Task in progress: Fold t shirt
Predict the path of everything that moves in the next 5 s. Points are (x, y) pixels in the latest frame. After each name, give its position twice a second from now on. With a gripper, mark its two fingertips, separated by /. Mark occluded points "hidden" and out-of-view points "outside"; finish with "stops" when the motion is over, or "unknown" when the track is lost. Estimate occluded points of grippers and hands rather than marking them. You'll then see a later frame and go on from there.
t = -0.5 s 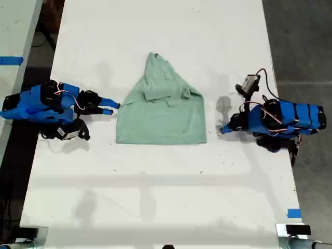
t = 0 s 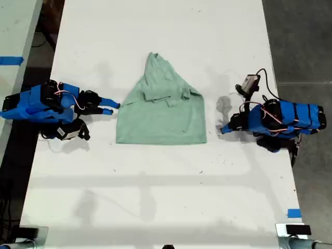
robot's right gripper: (222, 130)/(223, 130) (222, 130)/(223, 130) (224, 127)/(224, 127) (212, 119)/(218, 119) (203, 118)/(208, 118) (198, 110)/(199, 110) (175, 124)/(175, 123) (172, 120)/(184, 118) (216, 116)/(217, 116) (220, 124)/(221, 125) (220, 125)/(221, 125)

